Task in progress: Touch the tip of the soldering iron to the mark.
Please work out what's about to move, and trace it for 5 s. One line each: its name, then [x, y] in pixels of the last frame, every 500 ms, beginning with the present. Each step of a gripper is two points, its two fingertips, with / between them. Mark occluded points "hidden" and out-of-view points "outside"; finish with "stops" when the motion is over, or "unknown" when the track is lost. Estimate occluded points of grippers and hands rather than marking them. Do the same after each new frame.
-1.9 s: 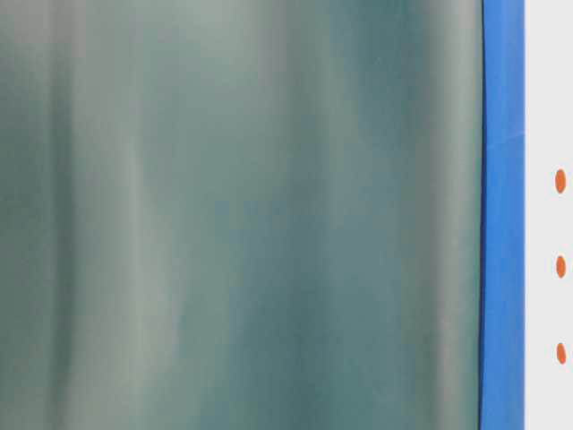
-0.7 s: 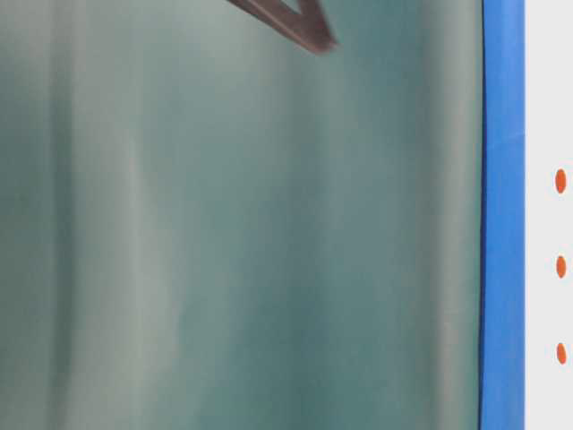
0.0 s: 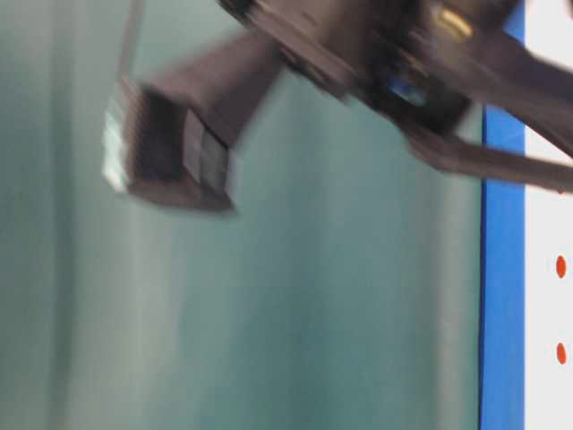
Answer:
red-handled soldering iron: hidden hidden hidden hidden hidden [499, 208] [482, 206] [448, 207] [411, 207] [395, 203] [411, 175]
black robot gripper: [571, 186]/[571, 152] outside outside outside outside [528, 184]/[544, 170] [514, 186]/[528, 171] [475, 189]/[486, 177] [430, 192]/[438, 184] [409, 188]/[417, 182] [424, 159]/[431, 152]

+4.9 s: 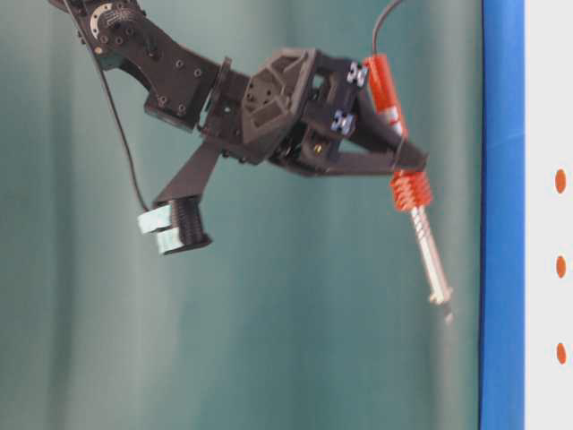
red-handled soldering iron: [408, 181] [428, 145] [426, 154] [425, 162] [428, 177] [474, 196] [511, 211] [512, 211] [510, 210] [475, 205] [361, 207]
black robot gripper: [421, 165]/[428, 159] [440, 125]/[445, 118] [438, 134]/[444, 127] [436, 144]/[442, 136] [440, 158]/[446, 151] [486, 177]/[492, 169] [524, 192]/[530, 185] [525, 192]/[531, 185] [524, 191]/[530, 184] [488, 187]/[495, 180] [374, 190]/[380, 183]

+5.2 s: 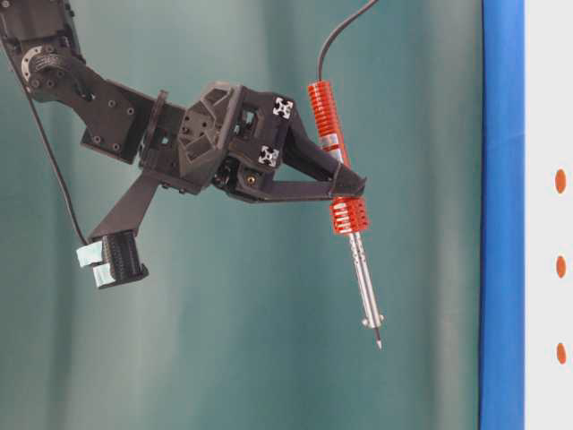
red-handled soldering iron: [346, 206] [358, 142] [364, 117] [405, 114] [474, 120] [508, 125] [508, 125] [509, 125] [509, 125] [419, 128] [368, 128]
black robot gripper: [360, 189]/[366, 182] [370, 123]/[376, 116] [376, 98]/[382, 91] [417, 95]/[424, 88] [487, 101]/[493, 93] [521, 104]/[527, 97] [522, 104]/[528, 97] [523, 104]/[529, 97] [524, 104]/[530, 96] [429, 109]/[436, 101] [378, 109]/[385, 102]

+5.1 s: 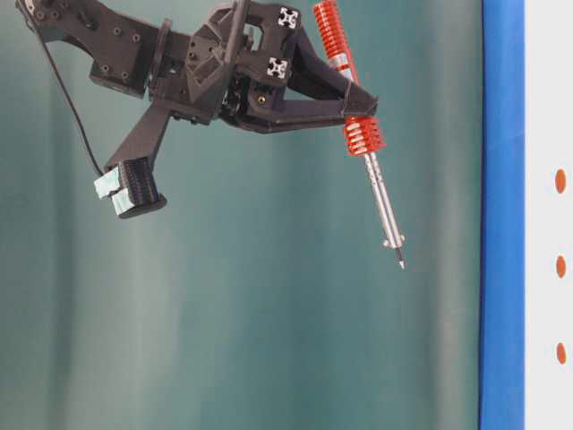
red-handled soldering iron: [361, 128] [364, 68] [361, 36] [395, 28] [452, 37] [486, 41] [503, 42] [510, 39] [511, 40] [510, 41] [426, 35]
black robot gripper: [372, 109]/[378, 101] [375, 50]/[381, 42] [372, 16]/[378, 12] [406, 8]/[412, 3] [462, 16]/[469, 9] [497, 19]/[503, 11] [515, 20]/[522, 12] [524, 18]/[530, 9] [524, 18]/[531, 10] [524, 19]/[530, 11] [435, 14]/[443, 6]

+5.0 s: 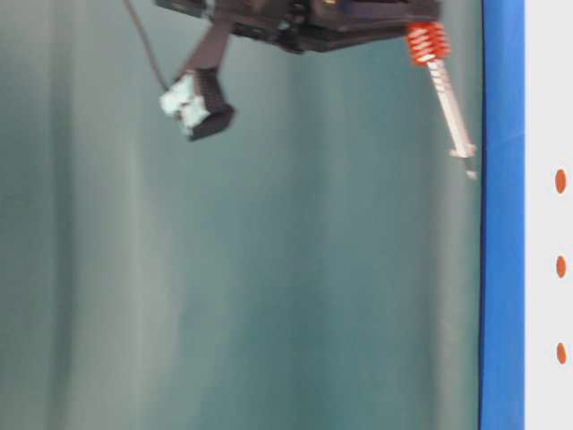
red-handled soldering iron: [424, 35] [360, 31] [368, 22] [402, 0] [460, 10] [480, 65] [473, 247] [543, 273] hidden hidden hidden
black robot gripper: [434, 14]/[441, 6] [370, 11]/[376, 3] [379, 6]/[386, 0] [399, 0]/[410, 0] outside [510, 36]/[526, 22] [504, 220]/[520, 203] [571, 246]/[571, 230] outside outside outside

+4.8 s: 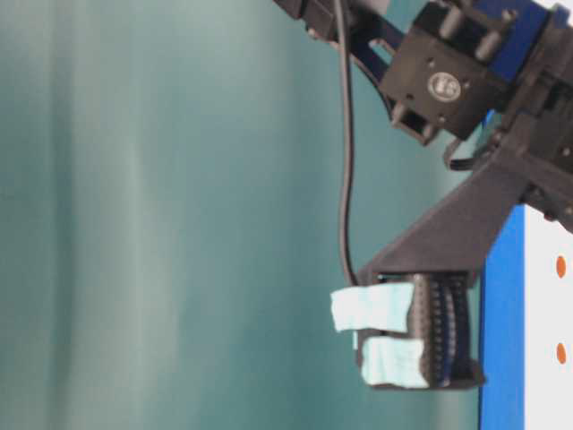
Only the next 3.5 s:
black robot gripper: outside outside outside outside [478, 198]/[551, 181] [425, 181]/[482, 167] [354, 109]/[393, 90] [284, 37]/[304, 14]

